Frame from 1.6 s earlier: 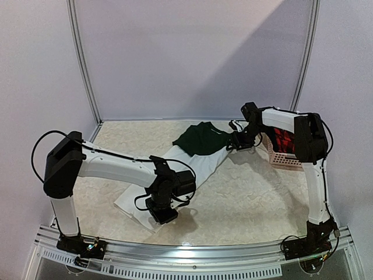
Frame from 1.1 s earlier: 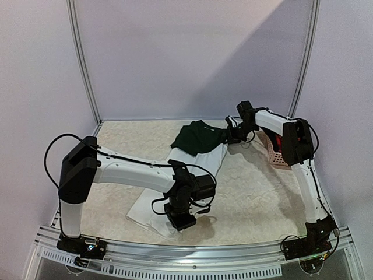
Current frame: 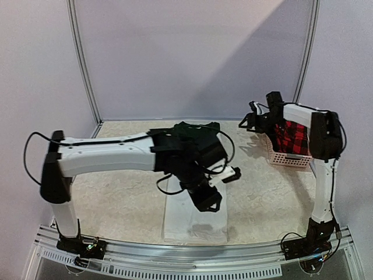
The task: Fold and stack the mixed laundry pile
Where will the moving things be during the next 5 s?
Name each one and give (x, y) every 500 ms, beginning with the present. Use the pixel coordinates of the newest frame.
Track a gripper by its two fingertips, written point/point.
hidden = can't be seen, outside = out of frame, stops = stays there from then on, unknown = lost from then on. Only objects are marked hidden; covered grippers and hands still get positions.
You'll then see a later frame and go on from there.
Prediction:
white and dark green T-shirt: (196, 182) (196, 182) (196, 182) (196, 182) (196, 182) (196, 174) (197, 164) (197, 161) stops
robot's left gripper: (210, 199)/(217, 209) (169, 220)/(170, 233) (156, 225)/(151, 237) (166, 227)/(159, 238) (167, 232)/(164, 236) (166, 227)/(166, 227) (168, 189)/(168, 189) (170, 165)/(170, 165) (172, 162)/(172, 163) (171, 160)/(171, 160) (171, 158)/(172, 159)
robot's right gripper: (238, 126)/(246, 130) (243, 191)/(245, 183) (236, 237)/(228, 224) (232, 237)/(223, 225) (223, 239)/(219, 234) (227, 226)/(226, 225) (229, 183)/(229, 182) (225, 165)/(225, 165) (222, 160)/(222, 159) (221, 157)/(221, 157) (222, 156)/(223, 154)

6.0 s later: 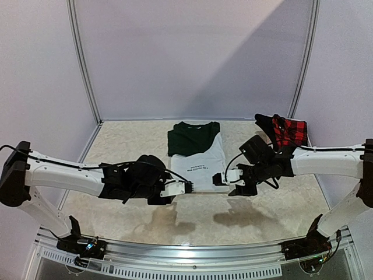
white and dark green T-shirt: (196, 157) (196, 157) (196, 157) (198, 161) (201, 168) (200, 162) (200, 156) (200, 156) (200, 156) (200, 156) (195, 156)
robot's left gripper: (173, 181)/(174, 196) (175, 183)/(175, 196) (179, 186)/(179, 195) (177, 182)/(177, 183) (178, 177)/(178, 177) (179, 146)/(179, 147) (163, 135)/(171, 144) (151, 153)/(165, 149) (164, 160)/(174, 149) (172, 160)/(181, 150) (180, 157)/(182, 155)
robot's right gripper: (230, 194)/(229, 183) (226, 198)/(224, 187) (226, 193)/(225, 185) (228, 184)/(228, 184) (236, 178)/(236, 178) (223, 136)/(223, 136) (219, 141)/(224, 135) (224, 153)/(229, 147) (222, 159)/(227, 154) stops

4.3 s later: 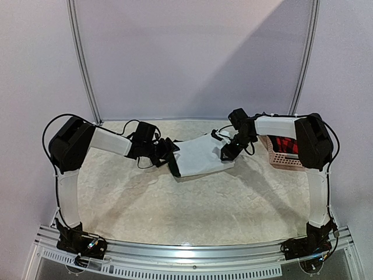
white and dark green T-shirt: (200, 156) (202, 156) (182, 155) (155, 148) (128, 140) (112, 135) stops
robot's left gripper: (169, 161)/(179, 149) (179, 158)/(184, 153) (162, 150)/(164, 150) (117, 140)/(119, 140) (105, 134)/(107, 134) (99, 128)/(100, 127) (96, 126)/(102, 125) (114, 88)/(130, 90) (127, 136)/(144, 142) (153, 142)/(166, 148) (154, 141)/(166, 146)
robot's right gripper: (222, 159)/(226, 154) (221, 160)/(226, 155) (234, 149)/(239, 143) (238, 154)/(243, 148) (237, 157)/(242, 151) (237, 161)/(241, 155) (237, 161)/(242, 156) (247, 142)/(262, 129) (271, 130)/(288, 125) (271, 126)/(281, 124) (272, 131)/(279, 129)

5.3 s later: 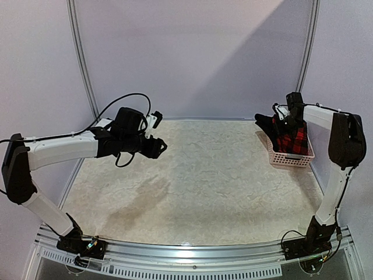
red and black plaid shirt: (290, 136) (292, 135) (295, 133) (292, 134) (290, 135) (290, 135) (275, 119) (250, 112) (227, 154) (215, 178) (216, 180)
robot's left gripper: (154, 142)/(166, 148) (155, 142)/(167, 148) (155, 143)/(168, 148) (156, 144)/(168, 150) (157, 145)/(169, 151) (156, 146)/(169, 152) (157, 145)/(169, 150) (154, 144)/(166, 150) (146, 140)/(159, 145) (150, 140)/(162, 145) (157, 163)/(167, 173)
robot's right gripper: (275, 131)/(278, 130) (283, 120)/(283, 120) (287, 118)/(291, 117) (282, 125)/(289, 124) (278, 129)/(285, 127) (278, 131)/(281, 130) (287, 116)/(287, 116) (237, 76)/(237, 75) (244, 52)/(244, 52) (263, 134)/(271, 131) (252, 167)/(255, 156)

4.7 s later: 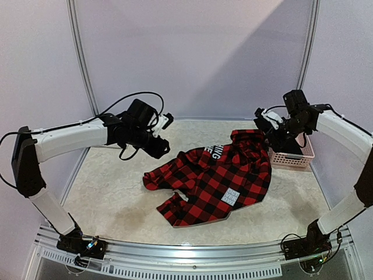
red and black plaid shirt: (216, 180) (216, 180) (216, 180) (216, 178) (216, 176) (216, 172) (208, 151) (199, 129) (187, 139) (183, 133) (193, 139)
robot's left gripper: (158, 144)/(169, 151) (149, 172)/(160, 183) (150, 177)/(160, 187) (149, 175)/(159, 183) (152, 175)/(160, 181) (162, 177)/(162, 177) (117, 111)/(117, 111) (78, 85)/(78, 85) (83, 90)/(83, 90) (74, 78)/(74, 78) (54, 60)/(54, 60)
robot's right gripper: (261, 144)/(266, 137) (253, 172)/(254, 160) (252, 170)/(250, 158) (246, 159)/(246, 158) (241, 129)/(241, 129) (244, 129)/(244, 129) (258, 87)/(258, 87) (280, 48)/(280, 48) (275, 65)/(275, 64) (290, 59)/(290, 59) (309, 34)/(309, 33)

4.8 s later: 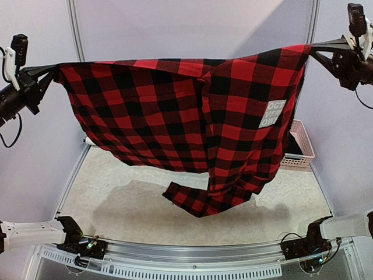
red and black plaid shirt: (192, 123) (195, 159) (196, 155) (196, 153) (196, 154) (196, 154) (195, 156) (195, 160) stops
robot's left gripper: (60, 67)/(60, 67) (96, 77)/(96, 77) (138, 110)/(138, 110) (138, 115)/(147, 121) (154, 153)/(160, 161) (154, 172)/(159, 181) (153, 178)/(157, 187) (147, 156)/(153, 167) (147, 173)/(149, 184) (144, 185)/(145, 195) (147, 191)/(147, 191)
robot's right gripper: (308, 48)/(308, 47) (276, 52)/(276, 52) (249, 101)/(249, 101) (246, 125)/(255, 123) (233, 170)/(234, 162) (229, 184)/(229, 173) (230, 185)/(230, 184) (228, 166)/(228, 165) (236, 203)/(235, 192) (240, 206)/(239, 193) (240, 195)/(240, 195)

